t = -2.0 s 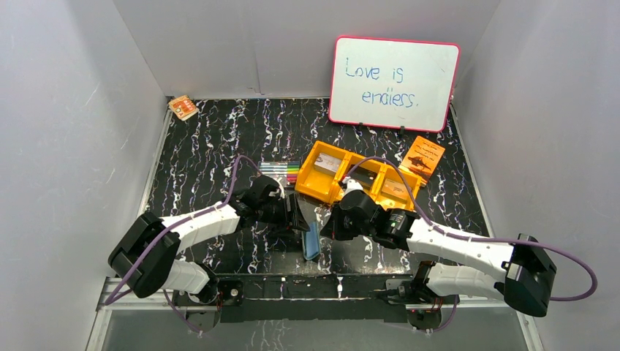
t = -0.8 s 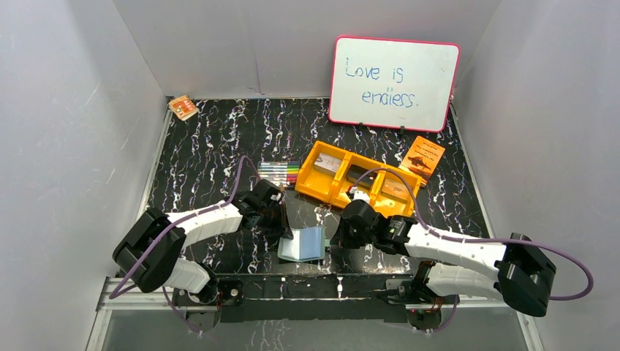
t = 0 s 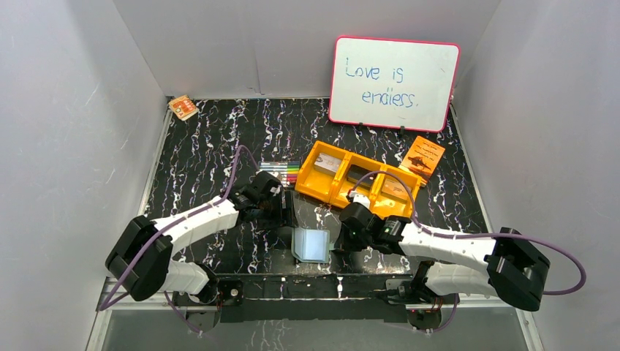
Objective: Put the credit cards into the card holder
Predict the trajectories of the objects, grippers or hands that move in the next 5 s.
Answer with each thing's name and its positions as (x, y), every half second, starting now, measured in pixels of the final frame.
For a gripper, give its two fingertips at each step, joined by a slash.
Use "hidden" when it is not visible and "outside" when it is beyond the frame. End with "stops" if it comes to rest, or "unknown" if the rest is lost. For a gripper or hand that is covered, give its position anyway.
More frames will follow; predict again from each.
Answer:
green card holder with clear sleeves: (311, 245) (307, 245) (307, 245) (300, 245) stops
robot's left gripper: (278, 228)/(297, 225) (280, 233)/(294, 232) (281, 233)/(294, 231) (280, 233)/(292, 232) (277, 227)/(287, 225) (285, 237)/(287, 237) stops
robot's right gripper: (337, 245)/(337, 245) (334, 245)/(342, 245) (313, 233)/(320, 232) (296, 249)/(297, 249) (294, 246)/(294, 246) (294, 245)/(295, 245) (303, 240)/(310, 240) (310, 248)/(319, 247) (306, 248)/(314, 248) (299, 243)/(307, 243) (294, 240)/(302, 240)

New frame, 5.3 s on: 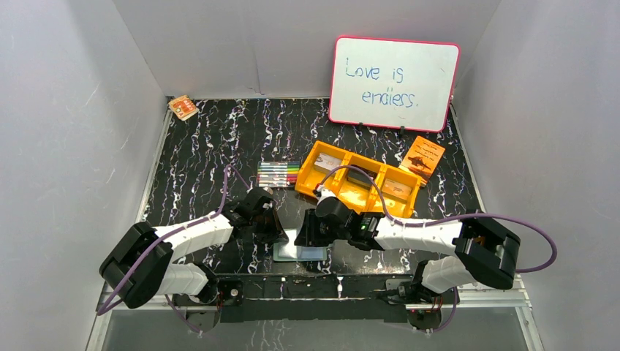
robot's left gripper: (286, 239)/(288, 238) (286, 239)/(288, 238) (283, 239)/(290, 236) (286, 237)/(293, 234) (282, 236)/(300, 229) (281, 235)/(301, 227) (282, 234)/(303, 225) (286, 231)/(307, 224) (286, 233)/(307, 225) (291, 232)/(303, 228) (293, 231)/(301, 229)

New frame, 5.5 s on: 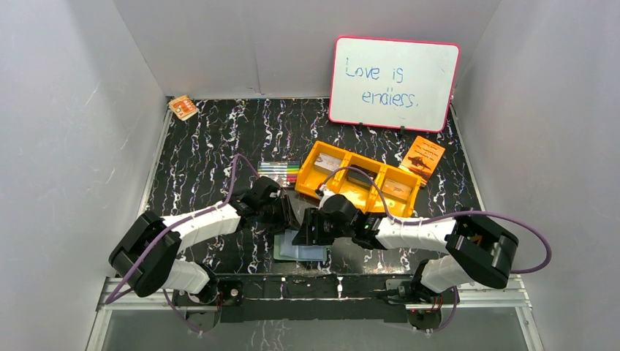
robot's left gripper: (293, 231)/(301, 229) (294, 231)/(301, 229) (290, 233)/(302, 229) (279, 228)/(299, 222) (294, 229)/(306, 225) (294, 243)/(299, 241) (295, 242)/(299, 241) (292, 241)/(296, 240) (286, 241)/(292, 239) (284, 227)/(300, 223) (278, 225)/(295, 220)
robot's right gripper: (293, 242)/(304, 241) (289, 240)/(296, 240) (303, 243)/(303, 243) (317, 247)/(317, 247) (322, 248)/(322, 248) (324, 248)/(324, 248) (324, 243)/(332, 243) (307, 251)/(312, 251) (314, 249)/(320, 249) (323, 211)/(338, 213) (371, 181)/(389, 189)

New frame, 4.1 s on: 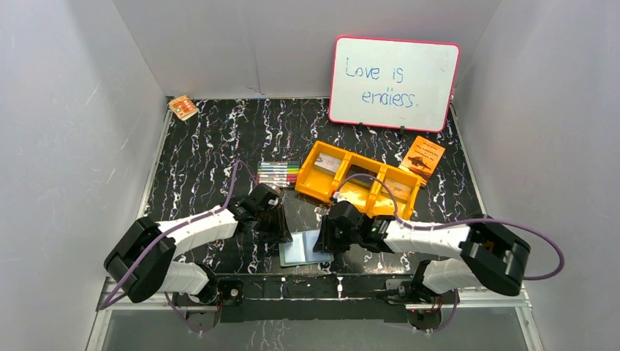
yellow three-compartment bin: (358, 180) (358, 180) (358, 182) (358, 183) (357, 183) (352, 173) (349, 168) stops
silver credit card: (327, 163) (327, 163) (327, 163) (326, 164) (325, 164) (316, 163) (312, 162) stops
robot's left gripper: (286, 241)/(292, 239) (284, 227)/(300, 223) (278, 225)/(295, 220) (268, 221)/(286, 217) (265, 223)/(284, 219) (265, 227)/(283, 223) stops
robot's right gripper: (314, 249)/(320, 249) (323, 211)/(338, 213) (372, 181)/(389, 189) (372, 189)/(384, 193) (372, 185)/(380, 185) (367, 170)/(374, 169) (365, 160)/(372, 157) (359, 143)/(376, 145) (341, 157)/(352, 170) (343, 161)/(350, 175) (347, 151)/(358, 161)

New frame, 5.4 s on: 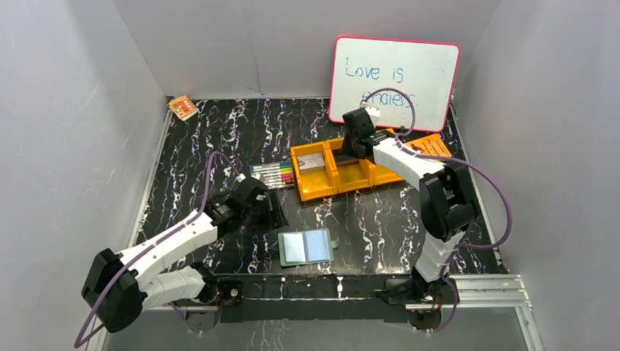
silver credit card: (311, 161) (311, 161) (311, 162) (313, 163) (321, 167) (325, 169) (325, 169) (324, 169) (320, 171) stops
robot's right gripper: (346, 149)/(354, 152) (344, 157)/(354, 170) (344, 160)/(351, 175) (348, 156)/(355, 172) (364, 153)/(373, 168) (356, 147)/(370, 159) (348, 182)/(364, 194) (345, 192)/(356, 200) (342, 193)/(352, 197) (339, 191)/(353, 196) (329, 170)/(342, 178)

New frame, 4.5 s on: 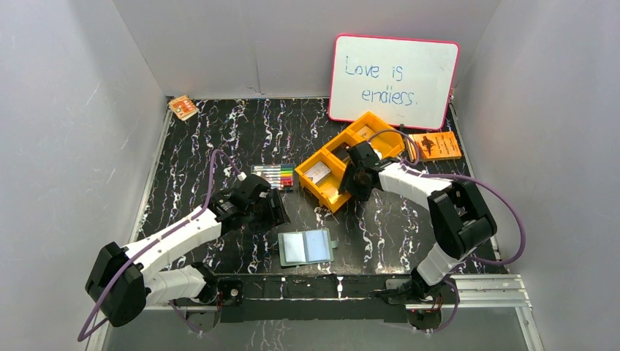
silver credit card: (317, 173) (317, 173) (317, 173) (317, 173) (317, 173) (319, 174) (326, 182) (331, 188) stops
robot's right gripper: (340, 193)/(353, 198) (334, 170)/(347, 178) (322, 174)/(334, 184) (321, 174)/(331, 185) (321, 178)/(327, 184) (325, 181)/(327, 183) (330, 182)/(330, 182) (324, 173)/(334, 182) (316, 171)/(327, 182) (318, 175)/(322, 180) (321, 178)/(324, 181)

